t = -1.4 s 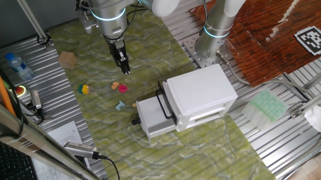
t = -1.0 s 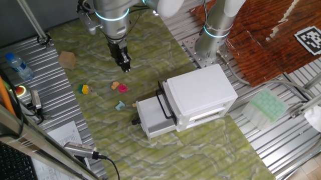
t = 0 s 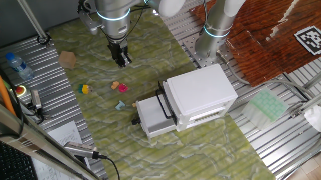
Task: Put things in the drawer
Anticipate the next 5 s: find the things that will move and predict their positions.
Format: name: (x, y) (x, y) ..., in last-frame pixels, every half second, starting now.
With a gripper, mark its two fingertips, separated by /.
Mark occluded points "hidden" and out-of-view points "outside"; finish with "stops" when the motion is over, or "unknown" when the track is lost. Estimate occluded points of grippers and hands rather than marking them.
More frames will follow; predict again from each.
gripper: (121, 68)/(121, 68) (117, 70)/(117, 70) (110, 77)/(110, 77) (107, 81)/(106, 80) (110, 86)/(107, 84) (116, 88)/(111, 83) (116, 87)/(112, 83) stops

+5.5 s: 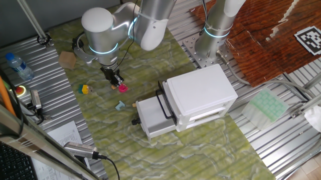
small orange toy piece: (115, 85) (115, 85) (114, 79) (113, 75) (117, 82) (126, 89) (129, 91) (130, 91) (130, 91) (131, 92) (138, 97)
gripper: (116, 86)/(113, 84) (116, 86)/(113, 84) (114, 80)/(112, 78) (111, 74)/(110, 72) (117, 81)/(115, 79) (126, 89)/(125, 87) (130, 91)/(129, 89) (130, 91)/(129, 89) (130, 91)/(129, 89) (130, 91)/(129, 89) (136, 95)/(134, 93)

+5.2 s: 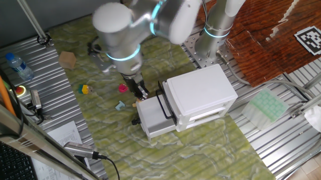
small orange toy piece: (140, 99) (144, 102) (145, 101) (151, 107) (154, 111) (156, 112) (163, 110) stops
gripper: (142, 99)/(140, 97) (145, 101)/(143, 99) (145, 101)/(143, 99) (154, 108)/(151, 106) (155, 110)/(154, 107) (155, 111)/(153, 108) (153, 112)/(147, 105) (144, 116)/(141, 112) (143, 113)/(142, 112) (142, 112)/(142, 112) (133, 115)/(133, 114)

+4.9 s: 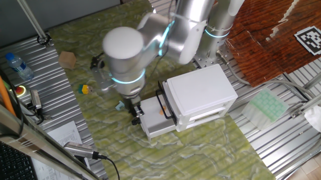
gripper: (135, 114)/(135, 114) (131, 121)/(130, 118) (132, 120)/(130, 118) (131, 121)/(130, 118) (131, 120)/(130, 118) (132, 122)/(130, 118) (133, 128)/(129, 120) (133, 128)/(129, 120) (134, 128)/(131, 121) (136, 129)/(134, 124) (136, 128)/(134, 124)

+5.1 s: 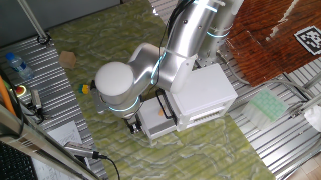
small orange toy piece: (161, 111) (161, 111) (161, 111) (162, 109) (162, 108) (163, 107) (164, 106) (164, 106) stops
white drawer with black knob: (157, 118) (157, 117) (156, 116) (156, 114) (157, 114) (157, 114) (158, 113) (159, 113) stops
gripper: (136, 128)/(134, 124) (134, 126)/(132, 122) (134, 125)/(132, 121) (135, 123)/(134, 118) (136, 122)/(134, 117) (136, 122)/(134, 117) (137, 121)/(135, 116) (138, 120)/(136, 116) (139, 120)/(137, 116) (139, 120)/(138, 116) (141, 120)/(139, 116)

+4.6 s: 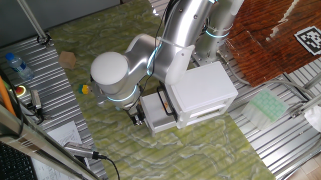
small orange toy piece: (166, 106) (167, 106) (168, 105) (169, 105) (171, 104) (172, 103) (173, 102) hidden hidden hidden hidden
white drawer with black knob: (160, 113) (161, 112) (162, 112) (163, 111) (165, 110) (166, 109) (167, 109) (169, 109) (170, 108) (171, 106) (173, 104)
white plastic drawer cabinet: (201, 94) (201, 94) (202, 94) (203, 93) (204, 93) (205, 93) (205, 93) (205, 93) (205, 92) stops
gripper: (140, 120)/(138, 116) (141, 120)/(140, 116) (142, 119)/(140, 115) (143, 118)/(142, 114) (145, 117)/(143, 113) (146, 117)/(145, 112) (147, 116)/(146, 111) (149, 114)/(147, 110) (151, 114)/(149, 109) (153, 110)/(151, 106) (153, 109)/(152, 105)

